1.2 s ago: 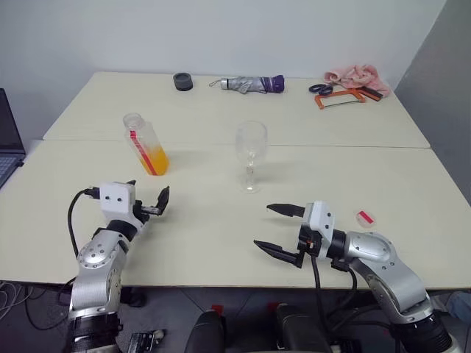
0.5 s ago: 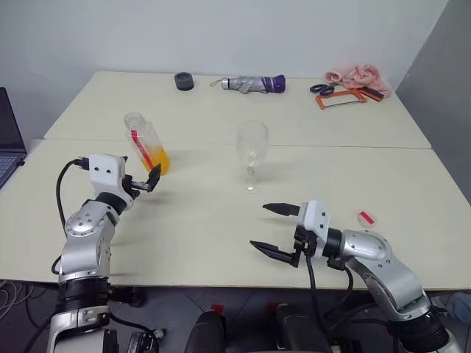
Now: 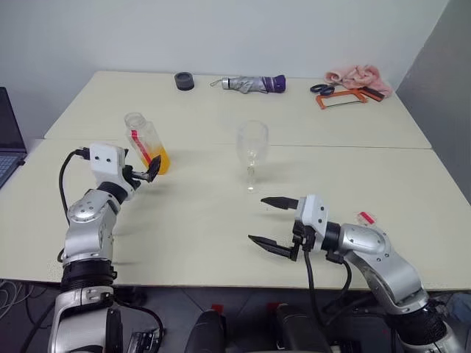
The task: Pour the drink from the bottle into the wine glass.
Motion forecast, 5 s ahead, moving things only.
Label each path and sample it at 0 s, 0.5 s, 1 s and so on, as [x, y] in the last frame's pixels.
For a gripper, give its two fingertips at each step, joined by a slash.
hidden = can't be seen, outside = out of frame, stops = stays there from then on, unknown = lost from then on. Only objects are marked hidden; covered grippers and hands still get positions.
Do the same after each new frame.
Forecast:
clear bottle with red stripe: [148, 144] [148, 144] [148, 144] [162, 143] [201, 110] [217, 100] [221, 96] [223, 92] [223, 88] [224, 85] [224, 81]
left gripper: [129, 149]/[160, 154] [130, 143]/[161, 150] [132, 138]/[161, 143] [146, 137]/[171, 142] [191, 101]/[213, 116] [218, 87]/[226, 110] [227, 84]/[225, 111] [230, 79]/[224, 107] [231, 76]/[223, 104] [231, 71]/[223, 99] [232, 69]/[223, 96]
right gripper: [261, 200]/[247, 235] [258, 188]/[243, 223] [257, 189]/[242, 224] [261, 187]/[247, 221] [280, 152]/[254, 181] [282, 144]/[254, 170] [281, 145]/[253, 170] [286, 150]/[258, 172] [288, 150]/[258, 172] [288, 154]/[259, 175] [284, 159]/[254, 179]

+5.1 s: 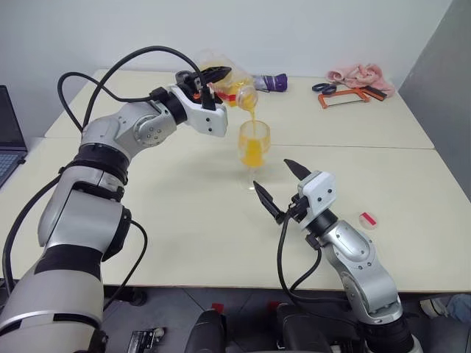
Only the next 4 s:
clear bottle with red stripe: [224, 80] [225, 79] [225, 78] [225, 76] [226, 77] [228, 78] [210, 88] [158, 126] [152, 149]
left gripper: [232, 68]/[223, 96] [233, 67]/[224, 94] [233, 66]/[224, 93] [233, 65]/[224, 93] [234, 66]/[225, 93] [234, 66]/[230, 93] [205, 74]/[223, 92] [143, 121]/[169, 125] [136, 142]/[162, 147]
right gripper: [283, 160]/[253, 180] [283, 160]/[252, 181] [281, 160]/[251, 181] [280, 160]/[249, 182] [280, 160]/[249, 182] [279, 159]/[248, 181] [274, 159]/[246, 184] [257, 171]/[237, 200] [248, 165]/[227, 194]

